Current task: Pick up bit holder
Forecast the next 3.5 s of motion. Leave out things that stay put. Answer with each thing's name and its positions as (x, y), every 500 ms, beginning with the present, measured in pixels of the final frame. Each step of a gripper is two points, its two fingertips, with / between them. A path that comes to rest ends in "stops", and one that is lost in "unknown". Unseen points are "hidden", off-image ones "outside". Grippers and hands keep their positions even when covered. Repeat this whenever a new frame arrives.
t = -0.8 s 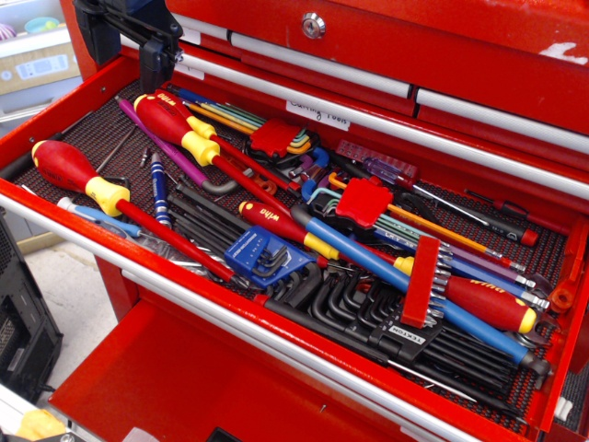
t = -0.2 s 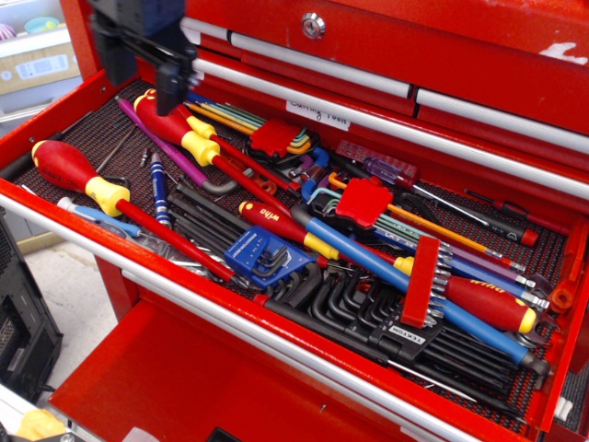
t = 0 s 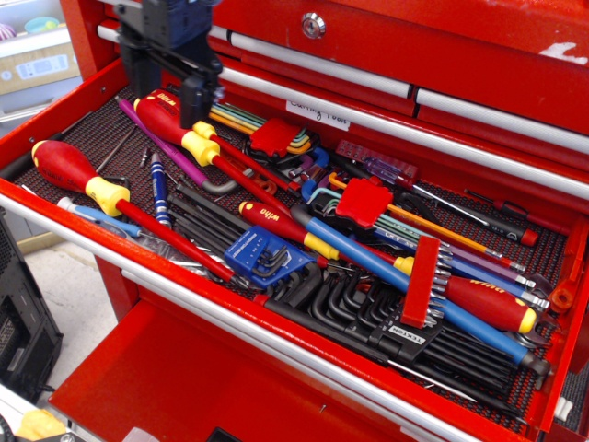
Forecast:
red bit holder: (425, 282) (425, 282) (425, 282) (425, 282) (425, 282) (425, 282) (417, 282) (407, 244)
black robot gripper: (144, 97)/(190, 127) (263, 119)/(324, 159) (347, 198)/(414, 236) (384, 255)/(452, 288) (388, 281)/(457, 309) (394, 293)/(452, 312) (390, 293)/(441, 310) (381, 255)/(428, 274)

